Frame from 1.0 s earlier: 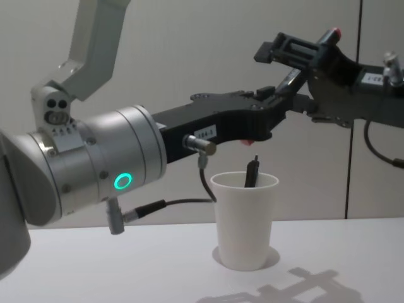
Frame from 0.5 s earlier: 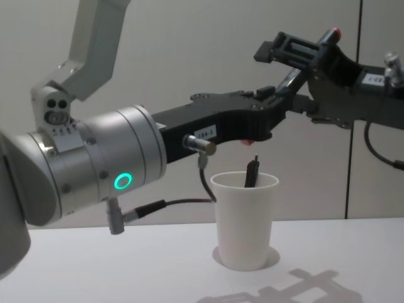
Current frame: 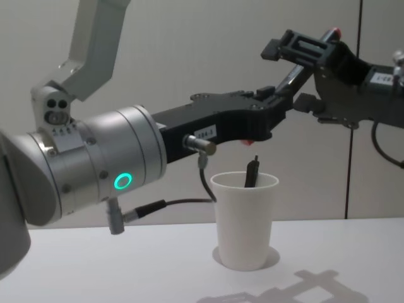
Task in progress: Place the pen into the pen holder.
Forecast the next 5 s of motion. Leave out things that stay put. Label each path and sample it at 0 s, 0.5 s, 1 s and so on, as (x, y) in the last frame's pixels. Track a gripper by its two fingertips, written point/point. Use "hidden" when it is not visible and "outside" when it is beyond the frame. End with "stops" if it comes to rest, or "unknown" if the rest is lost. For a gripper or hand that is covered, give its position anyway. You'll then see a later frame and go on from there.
black marker with red ends: (290, 86) (290, 86) (290, 86) (290, 86) (290, 86) (291, 85) (292, 85) (292, 84) (300, 72) (311, 64) (307, 69)
left gripper: (287, 101)/(269, 93) (287, 101)/(269, 93) (287, 101)/(269, 93) (287, 101)/(269, 93) (287, 101)/(269, 93) (288, 101)/(269, 93) (302, 100)/(259, 92) (314, 103)/(247, 91) stops
right gripper: (270, 51)/(302, 103) (272, 44)/(303, 98) (275, 39)/(305, 93) (276, 42)/(304, 89) (282, 53)/(298, 77) (285, 57)/(297, 72) (286, 57)/(297, 72) (286, 57)/(297, 71) (294, 46)/(305, 60) (303, 40)/(316, 52) (296, 48)/(311, 55)

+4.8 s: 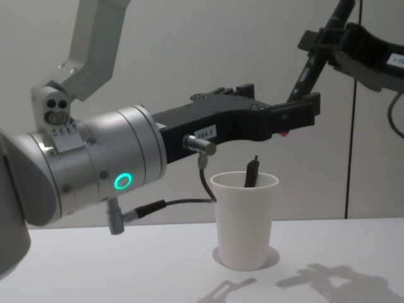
black marker with red ends: (316, 63) (294, 78) (273, 99) (260, 121) (251, 160) (253, 184) (255, 203) stops
left gripper: (314, 103)/(247, 91) (314, 103)/(247, 91) (314, 103)/(247, 91) (314, 103)/(247, 91) (314, 103)/(247, 91) (314, 103)/(247, 91) (314, 103)/(247, 91) (313, 103)/(247, 91) (301, 110)/(236, 97) (259, 134)/(198, 117) (215, 151)/(155, 132)
right gripper: (306, 41)/(319, 51) (282, 58)/(297, 62) (261, 82)/(278, 83) (251, 105)/(266, 105) (244, 131)/(260, 129) (245, 121)/(267, 115) (250, 110)/(281, 101) (274, 98)/(322, 92) (302, 103)/(352, 96) (318, 129)/(371, 121) (342, 158)/(398, 149)

